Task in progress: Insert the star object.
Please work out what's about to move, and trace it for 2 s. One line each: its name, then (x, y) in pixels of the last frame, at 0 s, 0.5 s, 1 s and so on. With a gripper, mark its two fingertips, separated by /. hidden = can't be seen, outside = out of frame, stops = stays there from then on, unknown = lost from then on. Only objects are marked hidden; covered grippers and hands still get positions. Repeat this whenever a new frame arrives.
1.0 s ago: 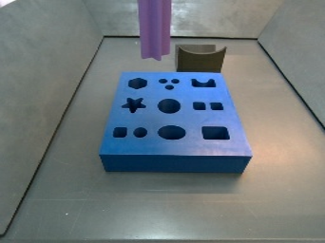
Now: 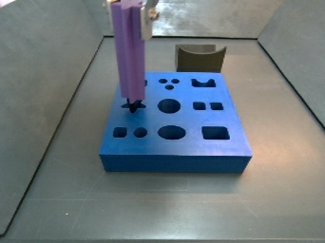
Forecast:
purple star peg: (130, 54) (126, 65) (129, 66) (136, 82) (133, 88)
robot gripper: (114, 32)/(145, 39) (111, 44)/(140, 52) (115, 46)/(145, 53) (122, 63)/(151, 70) (119, 69)/(148, 77)

